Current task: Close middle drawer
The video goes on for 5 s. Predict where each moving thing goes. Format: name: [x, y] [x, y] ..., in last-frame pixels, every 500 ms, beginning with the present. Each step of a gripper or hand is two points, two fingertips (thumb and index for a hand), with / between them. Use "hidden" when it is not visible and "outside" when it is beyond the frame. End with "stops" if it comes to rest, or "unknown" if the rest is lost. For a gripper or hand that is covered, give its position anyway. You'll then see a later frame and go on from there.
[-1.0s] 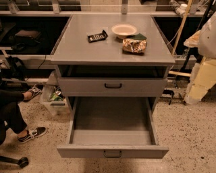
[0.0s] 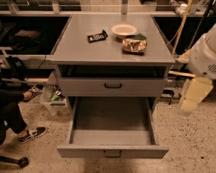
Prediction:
gray drawer with black handle: [112, 126] [112, 126] [112, 126] [112, 126] [112, 126] [112, 126] [112, 126] [112, 126] [112, 126] [113, 125] [113, 120]
robot gripper: [183, 114]/[178, 59] [184, 131]/[181, 81] [186, 141]/[181, 92] [190, 152]/[178, 104] [199, 172]/[176, 127] [194, 172]/[172, 135] [189, 172]/[167, 144] [183, 172]/[163, 152] [175, 172]/[158, 160] [165, 172]/[151, 156] [157, 172]/[145, 147]

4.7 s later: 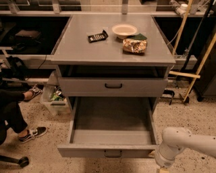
gray drawer with black handle: [113, 125] [113, 118] [112, 112] [112, 108] [112, 104] [112, 100] [112, 98] stops
robot gripper: [162, 172]/[149, 155] [154, 171]/[143, 144] [146, 165]/[137, 135] [140, 156]/[132, 129] [137, 148]/[130, 123] [136, 142]/[132, 117] [135, 137]/[133, 113] [136, 135]/[134, 111] [144, 138]/[142, 110] [157, 149]/[155, 113] [178, 172]/[175, 134]
human hand: outside outside outside outside [1, 83]/[13, 81] [2, 80]/[17, 77] outside outside outside outside outside

